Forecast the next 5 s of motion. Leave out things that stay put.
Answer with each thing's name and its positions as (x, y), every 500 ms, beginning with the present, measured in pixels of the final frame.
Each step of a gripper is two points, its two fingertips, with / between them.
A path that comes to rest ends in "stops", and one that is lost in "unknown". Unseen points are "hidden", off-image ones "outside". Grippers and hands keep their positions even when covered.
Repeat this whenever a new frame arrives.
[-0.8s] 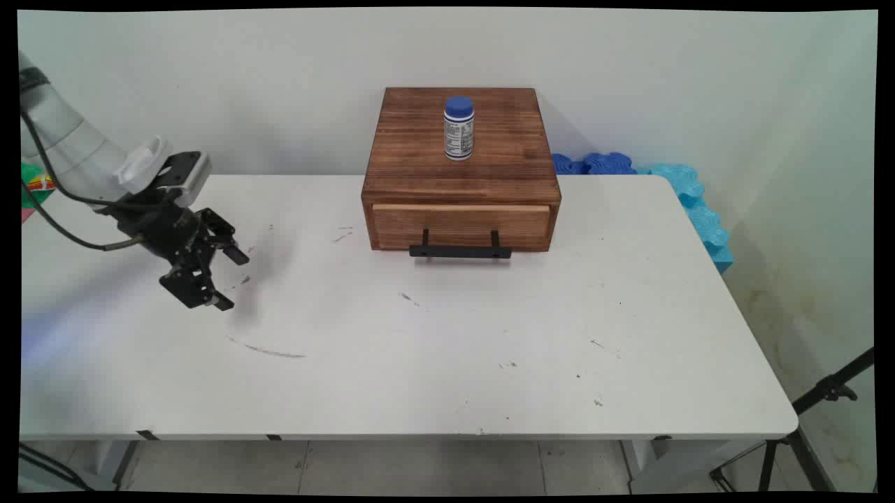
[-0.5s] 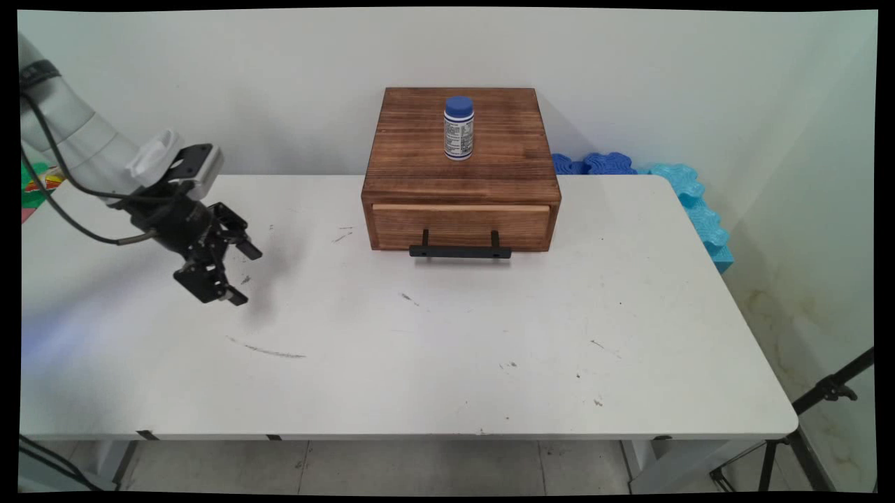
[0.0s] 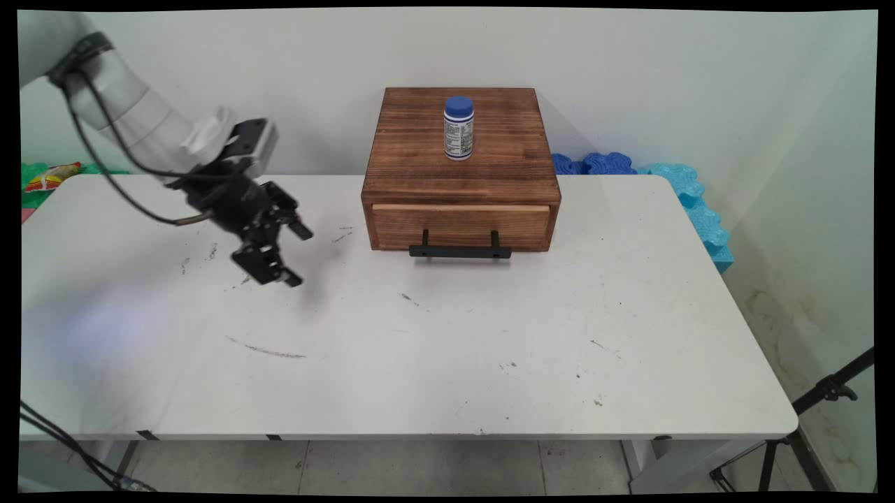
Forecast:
wooden drawer with black handle: (460, 186) (460, 186) (460, 186) (460, 186) (460, 186) (460, 187) (460, 189) (460, 191) (461, 198) (461, 210) (462, 224)
blue packet: hidden hidden hidden hidden hidden hidden hidden hidden (464, 207) (464, 216) (465, 232)
black robot gripper: (308, 235)/(296, 282) (360, 217)/(356, 263) (402, 212)/(402, 258) (431, 221)/(433, 268) (450, 233)/(451, 280) (457, 241)/(459, 289) (461, 248)/(464, 295) (464, 255)/(468, 301) (467, 265)/(472, 312) (467, 280)/(473, 328) (464, 300)/(469, 350)

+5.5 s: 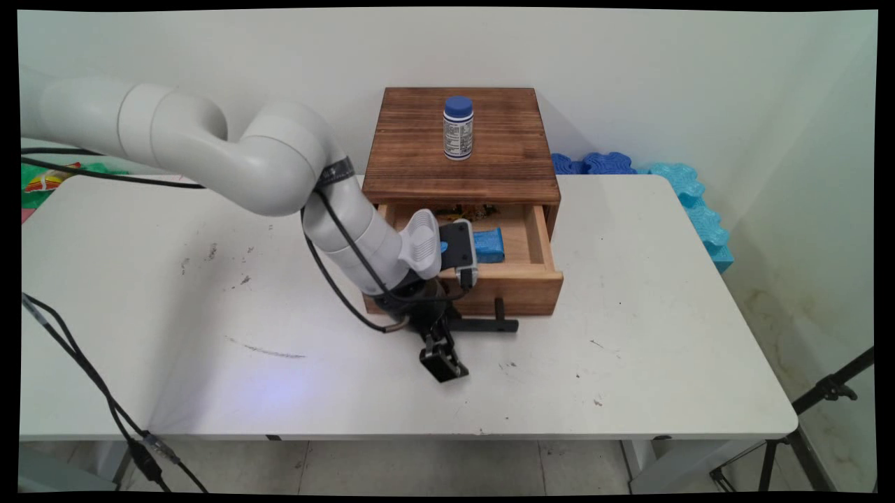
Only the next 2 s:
wooden drawer with black handle: (463, 238) (464, 251) (465, 264) (466, 276) (467, 288)
blue packet: (466, 247) (467, 262) (467, 277) (468, 291) (470, 305)
orange and black snack packet: (466, 208) (467, 221) (468, 233) (468, 244) (468, 256)
black robot gripper: (459, 320)/(464, 372) (456, 340)/(462, 394) (456, 359)/(461, 415) (456, 378)/(462, 437) (456, 397)/(463, 460)

